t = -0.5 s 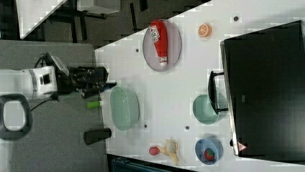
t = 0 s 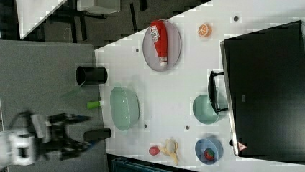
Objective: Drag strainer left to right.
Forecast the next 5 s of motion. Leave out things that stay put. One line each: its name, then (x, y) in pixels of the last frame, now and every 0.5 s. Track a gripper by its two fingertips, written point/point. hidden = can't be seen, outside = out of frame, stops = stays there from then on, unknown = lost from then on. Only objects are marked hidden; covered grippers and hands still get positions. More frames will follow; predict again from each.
green oval strainer: (124, 108) (124, 108) (124, 108) (124, 108) (125, 108) (125, 108) (127, 108) (129, 107) (140, 105) (153, 102) (163, 101)
black robot gripper: (91, 118)/(100, 140) (94, 112)/(101, 132) (97, 106)/(101, 124) (106, 103)/(109, 119) (117, 101)/(119, 119) (127, 100)/(129, 118) (128, 99)/(131, 117) (130, 97)/(132, 116) (141, 94)/(144, 114) (156, 91)/(157, 113) (166, 89)/(168, 111)

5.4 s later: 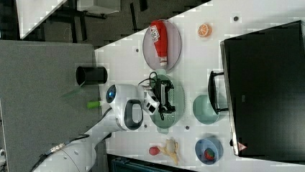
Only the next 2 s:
black robot gripper: (172, 87)/(174, 109) (155, 84)/(160, 104) (138, 81)/(145, 98) (117, 77)/(127, 93) (90, 72)/(104, 89)

